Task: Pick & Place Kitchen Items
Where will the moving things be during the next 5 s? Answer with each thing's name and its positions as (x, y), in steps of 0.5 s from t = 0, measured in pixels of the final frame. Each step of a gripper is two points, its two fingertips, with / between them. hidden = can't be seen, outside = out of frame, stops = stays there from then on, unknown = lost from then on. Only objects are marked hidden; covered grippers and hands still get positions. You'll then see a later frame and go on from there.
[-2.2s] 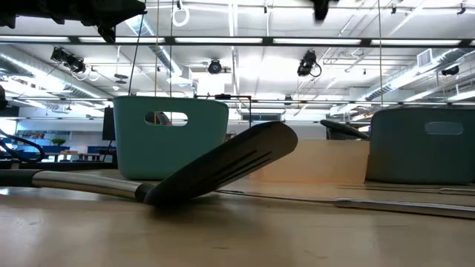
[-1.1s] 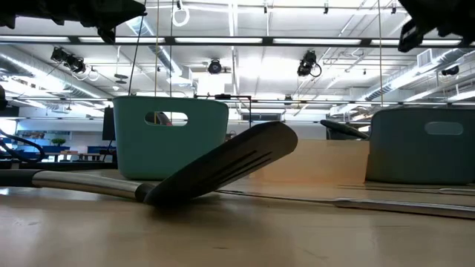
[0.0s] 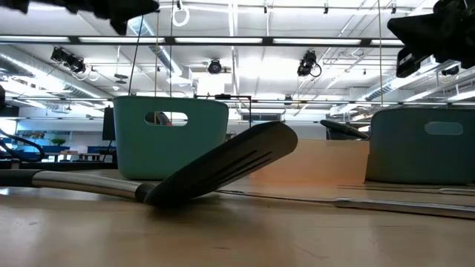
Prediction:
black slotted spatula with steel handle: (156, 175) (156, 175) (156, 175) (156, 175) (156, 175) (156, 175) (156, 175) (156, 175) (156, 174) (152, 148) (83, 21)
robot's left gripper: (158, 5)/(157, 5) outside outside (136, 37)/(116, 20) (137, 47)/(96, 19) (120, 53)/(72, 21) (80, 137)/(18, 132) (66, 182)/outside (48, 195)/(4, 203) (50, 161)/(29, 162) (102, 23)/(88, 17)

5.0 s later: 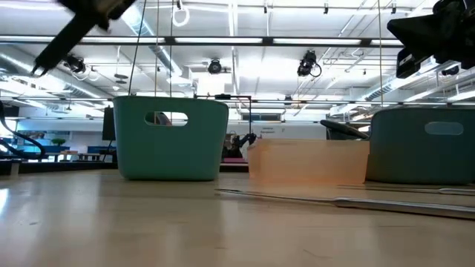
black slotted spatula with steel handle: (83, 21) (79, 16) (91, 21) (103, 25) (114, 24) (130, 12) (153, 25) (164, 57) (157, 79) (155, 101) (162, 119)
robot's left gripper: (102, 23)/(88, 17) (99, 7)/outside (91, 16)/(84, 8) (114, 8)/(109, 1) (121, 26)/(117, 20) outside (142, 32)/(143, 38) (138, 59)/(135, 64) (140, 68)/(136, 73) (142, 87)/(137, 91) (153, 95)/(148, 100)

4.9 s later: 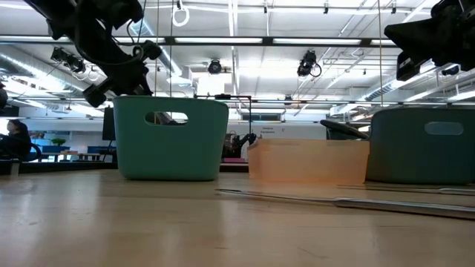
robot's left gripper: (151, 93)/(146, 98) (160, 107)/(155, 112) (165, 106)/(154, 115) (161, 56)/(152, 68) (132, 10)/(132, 9) (123, 5)/(123, 5) (130, 21)/(130, 21) (127, 15)/(127, 15) (130, 17)/(129, 17) (129, 9)/(129, 9) (129, 9)/(128, 9)
robot's right gripper: (387, 29)/(386, 30) (385, 32)/(384, 33) (385, 33)/(384, 34) (385, 33)/(384, 33) (385, 30)/(384, 31) (386, 30)/(385, 31) (384, 32)/(383, 33) (383, 32)/(383, 33) (384, 28)/(383, 29) outside (352, 8)/(351, 11)

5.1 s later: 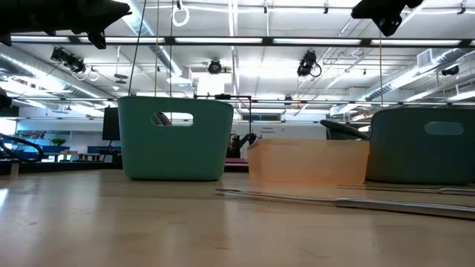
black-handled kitchen utensil: hidden hidden hidden hidden hidden hidden hidden (458, 65) (394, 31) (389, 46) (403, 75)
robot's left gripper: (129, 9)/(128, 9) (129, 9)/(128, 9) (129, 11)/(129, 10) (129, 13)/(129, 12) (129, 14)/(129, 14) (129, 16)/(129, 15) (129, 16)/(129, 15) (130, 16)/(129, 15) (130, 16)/(129, 15) (131, 21)/(131, 20) (133, 24)/(132, 23)
robot's right gripper: (353, 11)/(352, 15) (446, 41)/(439, 48) outside outside outside outside outside outside outside (378, 36)/(378, 34) (417, 66)/(415, 63)

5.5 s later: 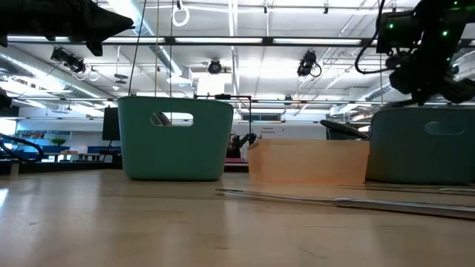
black-handled kitchen utensil: (417, 105) (441, 121) hidden hidden hidden hidden hidden hidden hidden hidden hidden
robot's left gripper: (133, 24)/(132, 23) (133, 27)/(133, 26) (133, 28)/(133, 27) (133, 28)/(133, 27) (133, 28)/(133, 27) (133, 27)/(133, 27) (133, 28)/(133, 27) (142, 13)/(142, 12) outside (363, 61)/(363, 37) (448, 150)/(472, 143)
robot's right gripper: (419, 104)/(416, 102) (408, 129)/(404, 127) (405, 132)/(396, 127) (398, 117)/(386, 109) outside outside outside outside (390, 1)/(388, 3) stops

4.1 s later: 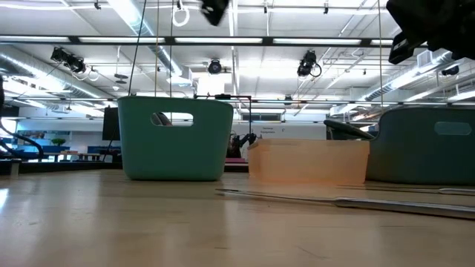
robot's left gripper: outside (390, 85)/(394, 64) (430, 166)/(444, 165) (385, 184)/(390, 193) (373, 215)/(375, 226) (376, 216)/(376, 220) (382, 176)/(383, 179) (316, 159)/(304, 162) (224, 34)/(223, 32) (207, 52)/(207, 51) (239, 76)/(239, 75)
robot's right gripper: (390, 2)/(388, 4) (390, 3)/(387, 5) (390, 2)/(387, 5) (390, 2)/(387, 5) (389, 5)/(387, 7) (388, 9)/(386, 11) (373, 32)/(369, 37) (346, 18)/(342, 24) (360, 4)/(354, 12) (432, 100)/(409, 115) (451, 163)/(405, 166)

